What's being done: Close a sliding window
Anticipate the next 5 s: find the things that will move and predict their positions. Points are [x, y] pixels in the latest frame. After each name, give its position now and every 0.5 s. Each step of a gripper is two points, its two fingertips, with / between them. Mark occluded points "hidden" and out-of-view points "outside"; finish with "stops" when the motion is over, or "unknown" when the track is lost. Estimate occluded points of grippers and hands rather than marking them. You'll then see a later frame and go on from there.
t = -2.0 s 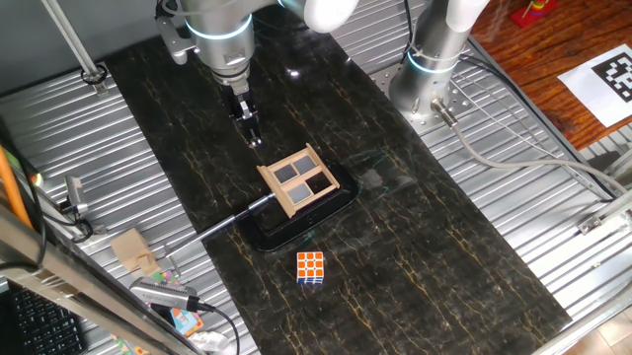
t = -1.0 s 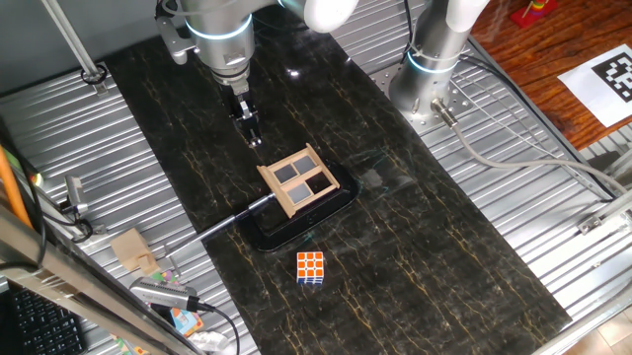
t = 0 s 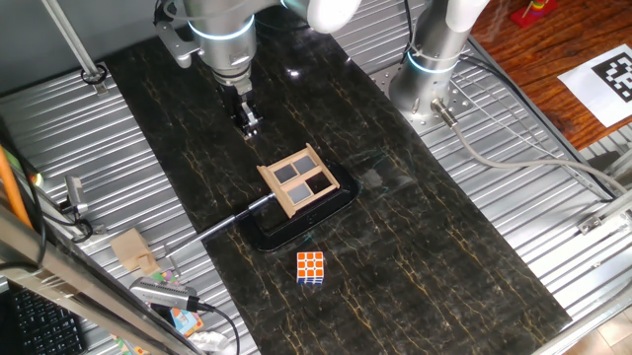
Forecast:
black two-finger gripper: [249, 137]/[256, 133] [245, 133]/[251, 130] [244, 132]/[250, 129] [244, 132]/[250, 129] [247, 157]/[253, 154] [251, 172]/[257, 169] [252, 176]/[258, 173] [252, 176]/[258, 173] [252, 175]/[258, 172] [252, 175]/[258, 172] [265, 180]/[271, 177]

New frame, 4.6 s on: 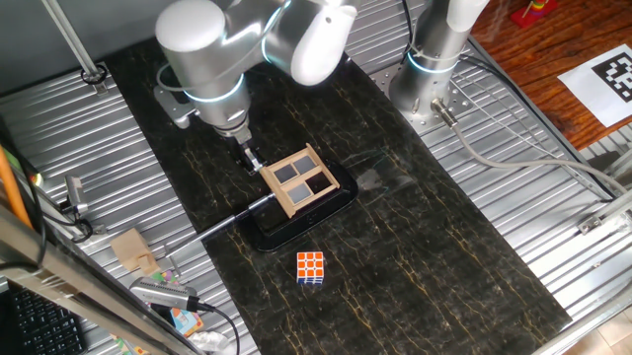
black two-finger gripper: [252, 175]/[258, 172] [269, 181]/[274, 178] [286, 187]/[291, 184] [300, 192]/[305, 189] [302, 192]/[307, 189] [305, 192]/[310, 189] [306, 192]/[311, 189] stops

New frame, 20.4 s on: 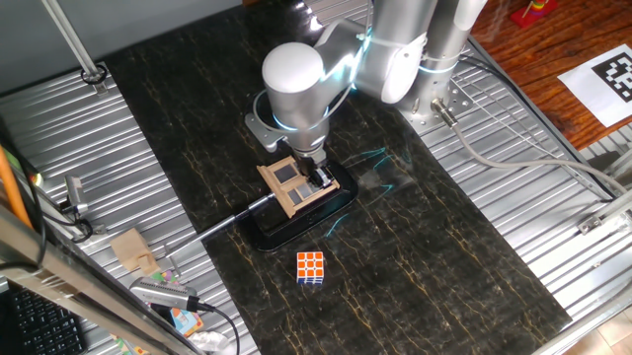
black two-finger gripper: [319, 188]/[324, 185] [319, 188]/[323, 185] [318, 188]/[323, 185] [321, 188]/[326, 185] [323, 187]/[328, 184] [323, 186]/[328, 183] [318, 187]/[323, 184] [311, 190]/[316, 187] [305, 192]/[309, 189] [301, 194]/[306, 191] [298, 195]/[303, 192]

